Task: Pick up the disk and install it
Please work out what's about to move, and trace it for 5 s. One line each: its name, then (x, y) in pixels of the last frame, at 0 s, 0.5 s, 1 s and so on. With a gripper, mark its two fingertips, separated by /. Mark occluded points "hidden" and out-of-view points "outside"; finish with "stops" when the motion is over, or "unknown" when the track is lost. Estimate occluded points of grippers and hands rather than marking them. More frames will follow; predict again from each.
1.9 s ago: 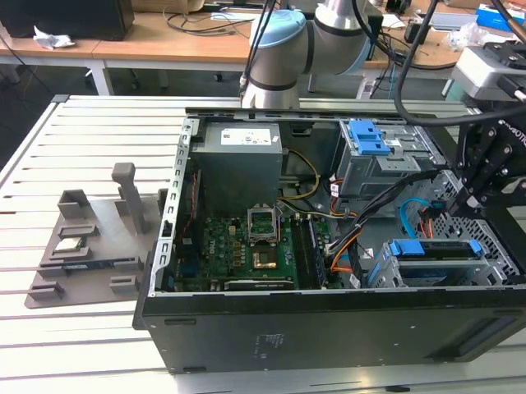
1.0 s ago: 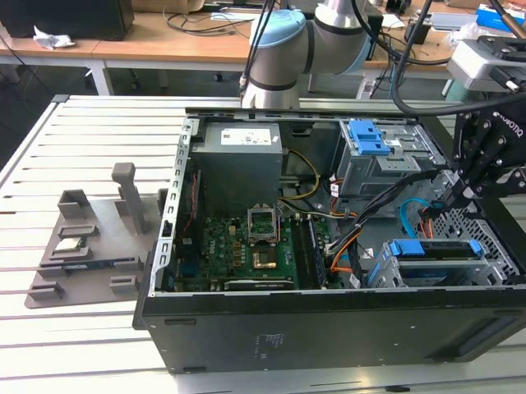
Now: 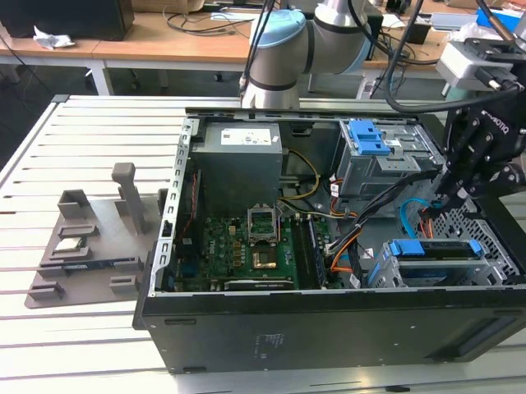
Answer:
power cable with orange wires: (427, 222) (427, 222) (426, 222) (426, 222) (431, 225) (437, 227) (441, 230) stops
black robot gripper: (435, 195)/(441, 209) (432, 200)/(439, 212) (432, 204)/(438, 213) (433, 205)/(438, 213) (438, 216)/(443, 223) (443, 227)/(447, 233) (446, 236)/(451, 242) (445, 238)/(450, 244) stops

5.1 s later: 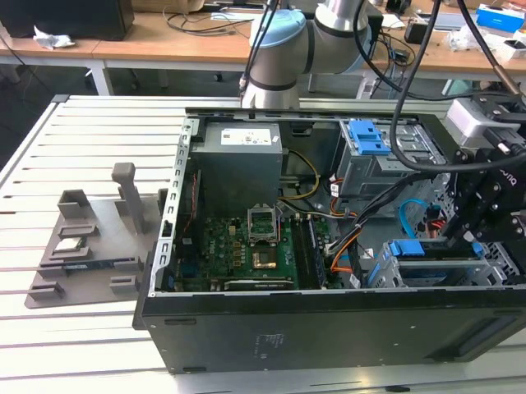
black robot gripper: (441, 235)/(449, 247) (447, 227)/(455, 240) (455, 216)/(462, 225) (458, 210)/(464, 218) (456, 208)/(464, 218) (455, 205)/(463, 218) (453, 202)/(463, 218) (425, 201)/(431, 218) (421, 203)/(428, 218) (422, 210)/(428, 222) (425, 218)/(431, 227)

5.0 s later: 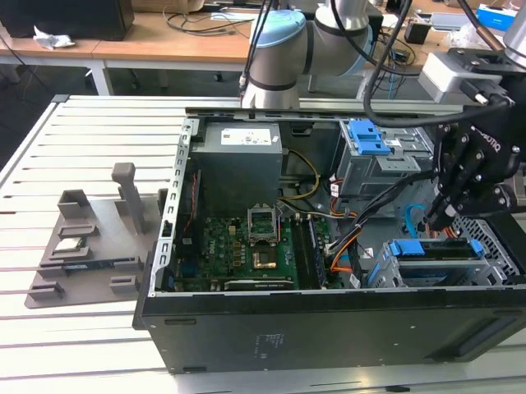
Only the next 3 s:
black robot gripper: (425, 218)/(431, 227) (427, 224)/(432, 233) (428, 230)/(434, 238) (430, 235)/(435, 242) stops

